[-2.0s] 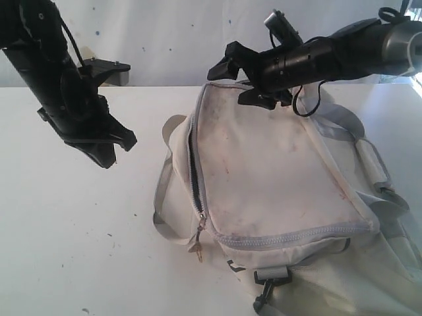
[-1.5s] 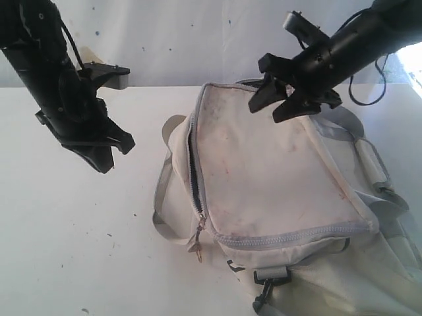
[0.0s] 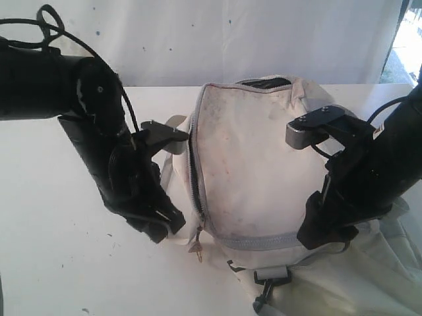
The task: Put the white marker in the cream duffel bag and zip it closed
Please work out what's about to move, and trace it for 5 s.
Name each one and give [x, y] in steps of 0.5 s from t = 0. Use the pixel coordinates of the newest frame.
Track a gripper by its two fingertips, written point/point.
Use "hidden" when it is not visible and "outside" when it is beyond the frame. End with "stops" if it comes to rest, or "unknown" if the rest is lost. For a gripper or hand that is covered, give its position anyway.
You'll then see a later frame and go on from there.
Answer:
robot's left gripper: [148, 231]/[166, 243] [178, 239]/[202, 254] [185, 245]/[209, 259] [199, 238]/[221, 248] [209, 240]/[211, 241] [201, 258]/[202, 259] [198, 235]/[199, 236] [213, 246]/[214, 246] [194, 251]/[195, 252] [205, 241]/[206, 241] [188, 251]/[208, 260]
robot's right gripper: [301, 243]/[324, 220] [299, 239]/[323, 217] [298, 237]/[322, 214] [298, 237]/[322, 214] [298, 236]/[322, 214] [297, 233]/[321, 210] [271, 229]/[291, 205] [270, 235]/[289, 211] [272, 243]/[291, 218] [269, 235]/[290, 208] [269, 235]/[290, 208]

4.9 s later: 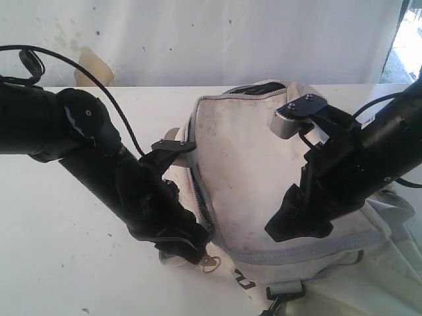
robot's left gripper: [189, 251]/[206, 259] [203, 255]/[225, 262] [198, 270]/[223, 273] [202, 269]/[227, 271] [200, 260]/[225, 262] [204, 276]/[228, 279] [204, 258]/[228, 262] [218, 269]/[229, 271] [226, 264]/[236, 268] [217, 259]/[240, 269] [226, 276]/[229, 277]

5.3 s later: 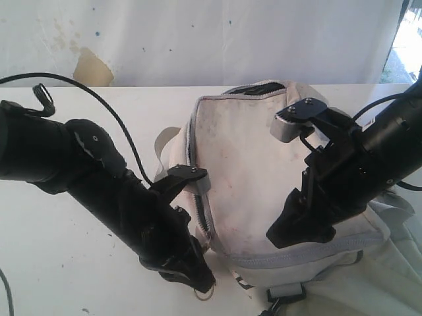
cream duffel bag: [291, 209] [289, 209] [285, 208] [285, 208] [284, 208] [281, 205] [264, 200] [238, 197] [226, 191] [224, 186] [220, 189]
robot's left gripper: [212, 287]/[215, 289] [203, 259]/[205, 261] [185, 226]/[188, 227] [184, 226]/[187, 227] [179, 226]/[181, 227] [162, 207]/[165, 207] [129, 169]/[132, 169] [88, 158]/[91, 157] [76, 168]/[79, 168] [76, 168]/[79, 167] [74, 178]/[76, 177]
robot's right gripper: [270, 241]/[291, 214] [269, 241]/[291, 214] [232, 267]/[241, 221] [220, 269]/[233, 225] [221, 252]/[226, 236] [232, 250]/[233, 245] [248, 242]/[248, 238] [277, 228]/[278, 224] [315, 191]/[317, 188] [319, 188]/[322, 185] [299, 178]/[322, 158]

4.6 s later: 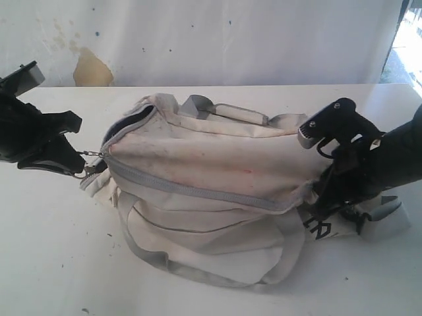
cream duffel bag: [224, 187] [219, 190] [213, 193] [208, 195] [204, 196] [204, 196] [204, 196] [204, 196] [204, 196] [204, 196] [197, 195]
robot's left gripper: [77, 170]/[80, 169] [74, 183]/[77, 183] [67, 198]/[70, 197] [50, 191]/[53, 190] [54, 191]/[57, 192] [65, 195]/[68, 195] [74, 194]/[77, 194] [79, 199]/[82, 198] [71, 177]/[74, 176] [66, 146]/[69, 146] [63, 88]/[66, 88]
robot's right gripper: [319, 192]/[326, 186] [287, 177]/[310, 155] [220, 191]/[245, 168] [179, 189]/[208, 168] [121, 204]/[158, 174] [92, 212]/[126, 174] [80, 222]/[108, 178] [87, 209]/[101, 186] [107, 198]/[109, 196] [109, 204]/[111, 201] [112, 211]/[114, 208]

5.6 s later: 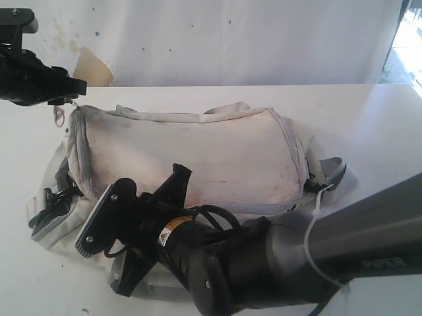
robot's left gripper: [52, 90]/[81, 93] [42, 79]/[81, 80] [24, 118]/[30, 118] [30, 139]/[30, 139] [12, 143]/[12, 143] outside outside outside outside outside outside
robot's right gripper: [116, 218]/[124, 204] [115, 184]/[153, 164] [80, 235]/[110, 224] [246, 208]/[249, 207] [359, 188]/[360, 188] [392, 182]/[392, 182] [397, 195]/[398, 195] [421, 177]/[421, 177] outside outside outside

